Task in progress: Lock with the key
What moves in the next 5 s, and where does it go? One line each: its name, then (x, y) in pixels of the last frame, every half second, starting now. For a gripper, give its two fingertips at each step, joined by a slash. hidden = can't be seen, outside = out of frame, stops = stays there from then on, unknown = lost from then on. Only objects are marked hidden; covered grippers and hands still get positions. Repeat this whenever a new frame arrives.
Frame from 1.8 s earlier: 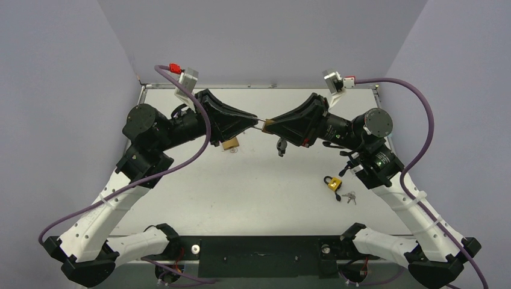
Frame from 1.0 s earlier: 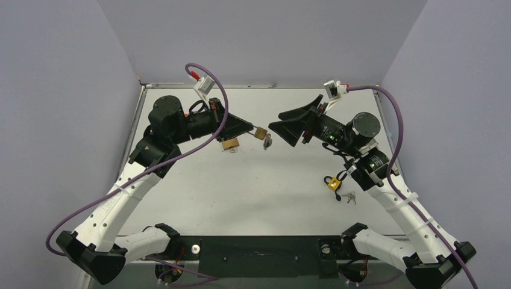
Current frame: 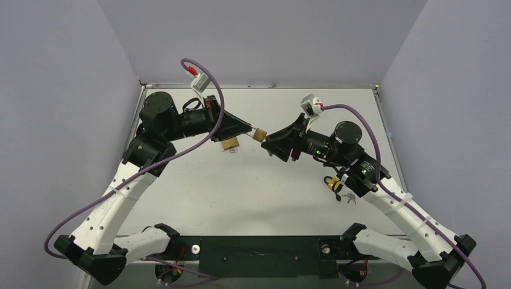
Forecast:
small brass padlock: (256, 133) (251, 127) (255, 127) (278, 158) (278, 166) stops
keys with dark figurine keychain: (270, 148) (265, 146) (275, 153) (289, 165) (289, 171) (290, 172) (289, 168) (288, 168) (288, 168) (288, 168) hidden
robot's left gripper: (251, 126)/(251, 126) (245, 119)/(245, 119) (249, 119)/(249, 119) (276, 152)/(276, 152) (277, 163)/(277, 163) (276, 161)/(280, 159) (269, 157)/(276, 155) (255, 142)/(263, 140) (216, 143)/(226, 138) (189, 150)/(200, 143) (187, 153)/(199, 145)
robot's right gripper: (263, 142)/(266, 138) (266, 139)/(266, 139) (274, 145)/(274, 145) (287, 159)/(287, 159) (291, 169)/(291, 169) (292, 163)/(292, 164) (287, 162)/(295, 163) (276, 155)/(289, 157) (236, 144)/(251, 143) (223, 142)/(239, 139) (221, 145)/(237, 140)

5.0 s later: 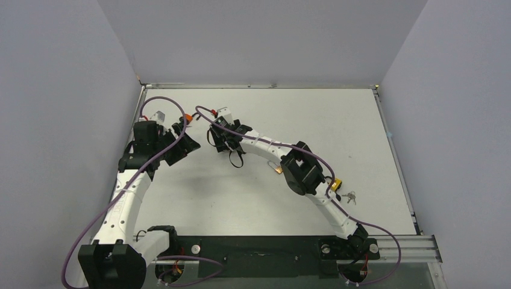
large brass padlock: hidden hidden (240, 139) (248, 144) (248, 144) (250, 145) (252, 145) (252, 136) (252, 125) (255, 109) (257, 108)
robot's left gripper: (188, 153)/(198, 145) (187, 149)/(198, 142) (203, 131)/(212, 128) (224, 113)/(229, 119) (240, 127)/(239, 135) (242, 134)/(242, 137) (244, 136)/(244, 136) (253, 132)/(253, 132) (245, 113)/(245, 113) (247, 97)/(247, 97) (249, 94)/(249, 94)
robot's right gripper: (222, 145)/(235, 141) (228, 150)/(240, 145) (236, 142)/(248, 135) (250, 154)/(258, 147) (254, 156)/(257, 148) (256, 154)/(259, 147) (258, 155)/(262, 147) (262, 141)/(271, 131) (280, 114)/(287, 102) (269, 104)/(273, 90) (260, 106)/(264, 94)

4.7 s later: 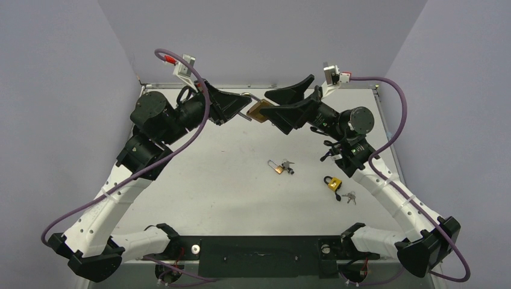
large brass padlock: (256, 109) (257, 107) (257, 105) (257, 106) (260, 117) (262, 127) (268, 142) (272, 150) (274, 154) stops
robot's left gripper: (249, 96)/(249, 96) (249, 93)/(249, 93) (247, 92)/(247, 92) (246, 90)/(246, 90) (235, 96)/(242, 100) (235, 115)/(242, 122) (242, 133)/(247, 143) (249, 138)/(252, 147) (250, 140)/(252, 147) (255, 148)/(255, 151) (258, 149)/(258, 149)
robot's right gripper: (262, 107)/(266, 94) (259, 106)/(263, 95) (257, 110)/(259, 103) (257, 108)/(258, 106) (258, 115)/(258, 113) (265, 129)/(266, 128) (275, 147)/(275, 146) (274, 157)/(275, 155) (279, 158)/(279, 157) stops

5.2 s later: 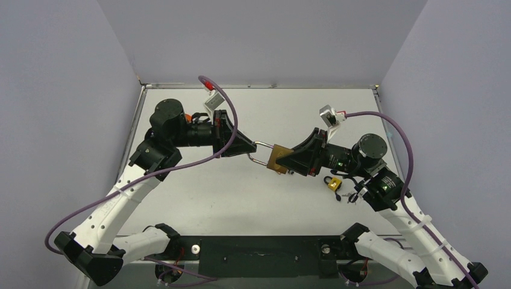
large brass padlock: (273, 157) (271, 153) (272, 151) (274, 142) (273, 139) (273, 135) (274, 129) (273, 124) (274, 117) (279, 105) (280, 97)
robot's left gripper: (257, 148)/(257, 148) (255, 145)/(255, 145) (259, 139)/(259, 139) (263, 134)/(263, 134) (264, 132)/(264, 132) (264, 130)/(264, 130) (266, 122)/(266, 122) (265, 119)/(266, 119) (266, 113)/(267, 113) (270, 98)/(270, 98) (272, 94)/(272, 94)
robot's right gripper: (277, 160)/(277, 159) (275, 157)/(275, 156) (273, 153)/(273, 151) (274, 145)/(275, 144) (274, 141)/(275, 140) (271, 136)/(273, 135) (271, 128)/(273, 127) (269, 124)/(271, 124) (268, 117)/(270, 116) (271, 104)/(273, 104) (271, 101)/(273, 100)

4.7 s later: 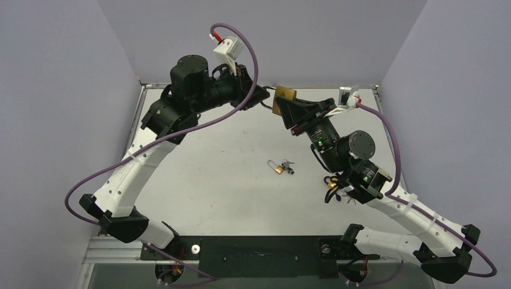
large brass padlock: (280, 100) (280, 94) (279, 89) (282, 88) (284, 86) (280, 99) (278, 112) (282, 117) (285, 123) (281, 121) (277, 119)
robot's left gripper: (271, 94)/(272, 94) (272, 89)/(273, 89) (273, 84)/(273, 85) (273, 85)/(273, 85) (275, 85)/(276, 85) (270, 97)/(271, 97) (263, 116)/(264, 116) (265, 118)/(266, 119) (268, 123)/(268, 123) (269, 115)/(269, 115) (268, 103)/(268, 103)
robot's right gripper: (272, 101)/(274, 101) (270, 97)/(273, 97) (269, 91)/(271, 91) (265, 90)/(267, 90) (262, 90)/(264, 90) (261, 99)/(264, 99) (259, 119)/(260, 118) (261, 126)/(265, 122) (267, 134)/(271, 126) (274, 132)/(273, 121) (273, 132)/(273, 125)

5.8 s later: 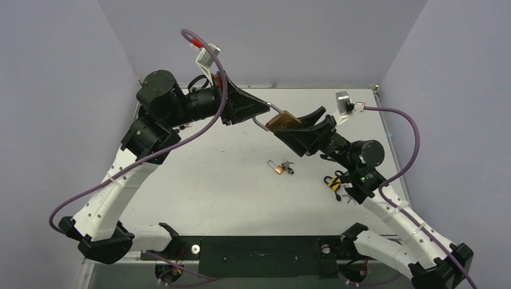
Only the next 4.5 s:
large brass padlock: (277, 121) (276, 123) (274, 129) (273, 132) (272, 133) (271, 132) (266, 131) (265, 129) (266, 125) (265, 121)
robot's left gripper: (268, 104)/(268, 104) (268, 104)/(268, 104) (264, 111)/(265, 112) (258, 115)/(259, 116) (258, 116)/(258, 118) (257, 116)/(257, 116) (251, 115)/(251, 115) (252, 113)/(252, 113) (253, 111)/(253, 111) (254, 108)/(254, 108)
robot's right gripper: (276, 130)/(276, 124) (276, 126)/(276, 125) (276, 132)/(276, 131) (275, 135)/(275, 134) (274, 136)/(274, 135) (272, 135)/(273, 134) (267, 135)/(267, 134) (265, 132)/(265, 131) (263, 127)/(264, 126) (260, 121)/(261, 120)

